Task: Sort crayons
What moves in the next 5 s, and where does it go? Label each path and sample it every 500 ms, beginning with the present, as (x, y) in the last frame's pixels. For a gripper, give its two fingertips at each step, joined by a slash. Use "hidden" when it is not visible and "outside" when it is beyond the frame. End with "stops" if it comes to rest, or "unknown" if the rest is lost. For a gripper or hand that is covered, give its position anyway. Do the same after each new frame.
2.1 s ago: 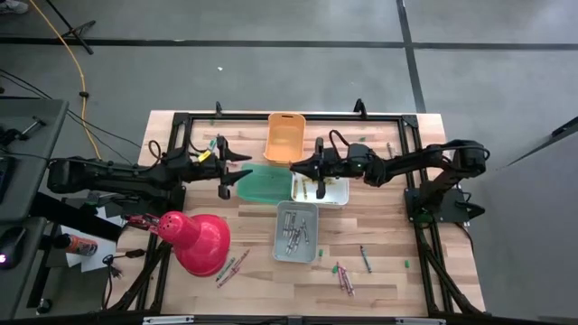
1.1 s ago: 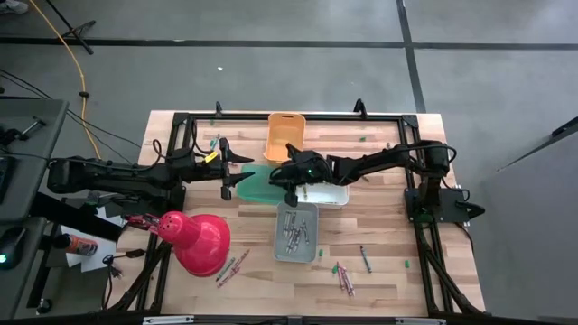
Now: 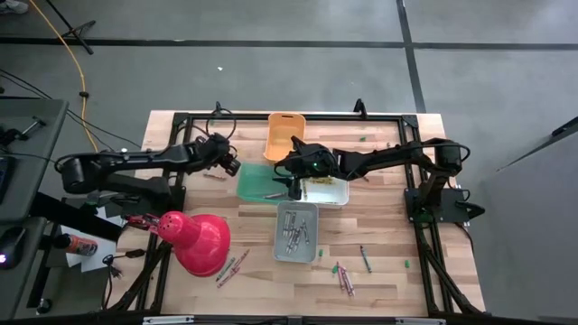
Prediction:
pink crayon: hidden hidden hidden hidden hidden (251, 141) (261, 165) (266, 171) stops
robot's left gripper: (224, 150)/(231, 155) (218, 155)/(223, 162) (223, 157)/(222, 165) (223, 160)/(222, 163) (220, 150)/(220, 150) (245, 135)/(245, 135) (263, 168)/(263, 168) stops
robot's right gripper: (274, 179)/(275, 166) (275, 179)/(277, 166) (277, 181)/(278, 167) (279, 182)/(280, 168) (279, 181)/(280, 168) (290, 166)/(294, 152) (308, 166)/(311, 152) (308, 171)/(310, 156) stops

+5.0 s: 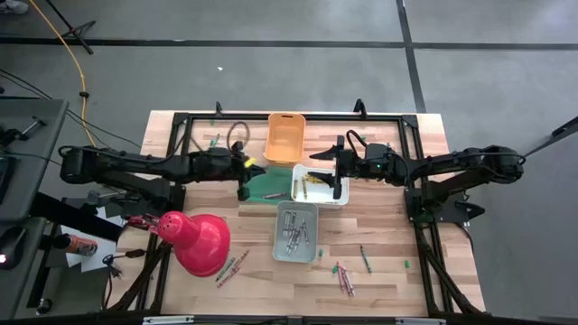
pink crayon: (266, 171) (266, 179) (267, 186) stops
robot's left gripper: (265, 171)/(265, 171) (263, 183)/(263, 184) (264, 177)/(265, 184) (269, 165)/(271, 176) (265, 162)/(266, 174) stops
robot's right gripper: (308, 172)/(310, 158) (308, 172)/(310, 157) (308, 173)/(310, 158) (308, 173)/(310, 159) (308, 172)/(310, 158) (327, 145)/(337, 136) (362, 166)/(373, 161) (359, 175)/(369, 169) (359, 176)/(368, 171) (362, 178)/(370, 172) (367, 171)/(368, 171)

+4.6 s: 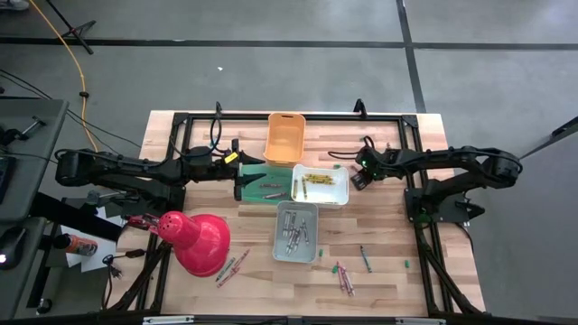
pink crayon: (359, 173) (357, 169) (341, 161) (318, 156) (303, 173) (303, 172) (295, 175) (277, 181) (270, 190) (270, 194) (270, 195)
robot's left gripper: (265, 163)/(266, 174) (265, 163)/(266, 174) (255, 156)/(257, 167) (262, 155)/(264, 166) (262, 155)/(265, 166) (262, 155)/(265, 166) (262, 155)/(265, 166) (262, 153)/(264, 164) (262, 155)/(264, 166) (262, 156)/(264, 167) (263, 165)/(265, 176)
robot's right gripper: (365, 176)/(370, 172) (367, 167)/(367, 167) (344, 146)/(344, 146) (315, 157)/(315, 157) (302, 172)/(302, 172) (302, 172)/(302, 172) (302, 172)/(302, 172) (278, 183)/(278, 183) (273, 183)/(273, 181) (275, 182)/(276, 172) (316, 155)/(321, 145)

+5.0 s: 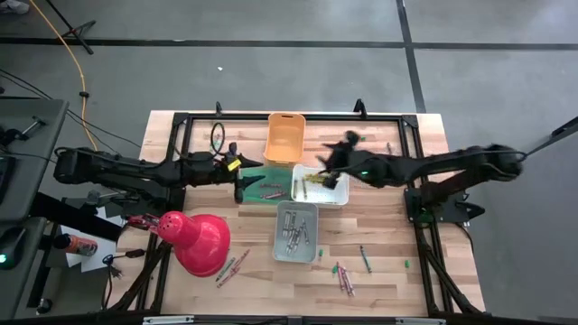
pink crayon: (240, 260) hidden hidden hidden hidden hidden hidden hidden hidden (303, 212) (311, 178)
pink desk lamp: (188, 242) (188, 242) (188, 242) (188, 242) (188, 242) (188, 242) (188, 242) (181, 238) (186, 232) stops
green crayon: (225, 269) (225, 269) (225, 269) (225, 269) (224, 269) (225, 265) (229, 256) stops
robot's left gripper: (263, 165)/(265, 176) (261, 206)/(263, 215) (249, 239)/(254, 249) (243, 247)/(248, 256) (240, 247)/(244, 254) (245, 247)/(245, 248) (253, 245)/(253, 245) (268, 213)/(268, 213) (274, 193)/(274, 193) (300, 195)/(300, 195) (310, 177)/(310, 177)
robot's right gripper: (316, 155)/(321, 145) (336, 152)/(342, 143) (335, 170)/(339, 162) (332, 180)/(336, 170) stops

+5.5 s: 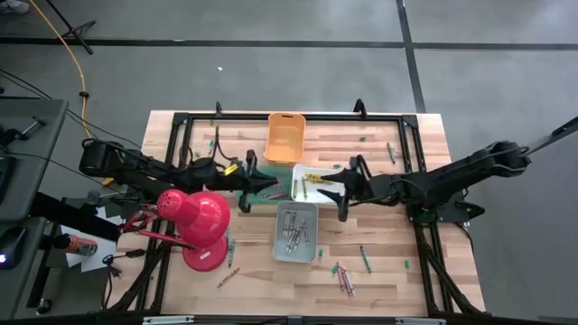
robot's left gripper: (279, 180)/(279, 180) (276, 184)/(276, 184) (276, 184)/(276, 184) (277, 177)/(277, 177) (271, 178)/(271, 178) (269, 174)/(270, 176) (266, 168)/(270, 178) (278, 176)/(280, 187) (272, 178)/(272, 188) stops
robot's right gripper: (318, 189)/(321, 178) (305, 191)/(308, 179) (305, 194)/(307, 182) (306, 195)/(308, 184) (307, 192)/(309, 181) (307, 192)/(309, 181) (307, 192)/(310, 181) (307, 192)/(310, 181) (306, 192)/(309, 180) (307, 217)/(307, 206) (335, 283)/(340, 273)

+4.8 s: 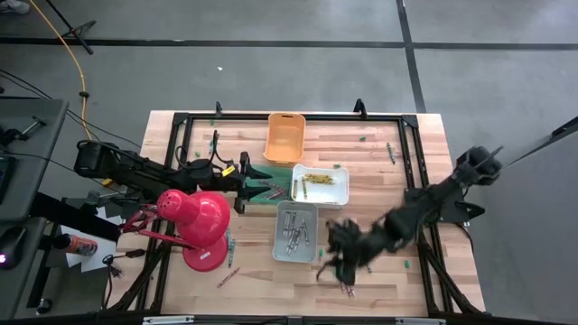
pink crayon: (340, 275) hidden hidden hidden hidden hidden hidden hidden hidden hidden (303, 181)
lilac crayon: (349, 283) hidden hidden (364, 278) (367, 277) (369, 276) stops
robot's right gripper: (325, 261)/(327, 250) (338, 298)/(345, 289) (337, 289)/(345, 281) (337, 286)/(344, 280) (343, 279)/(343, 278) (342, 279)/(345, 277) (342, 270)/(343, 270) (350, 251)/(350, 251) (361, 244)/(361, 244) (321, 210)/(321, 210) (303, 182)/(303, 182)

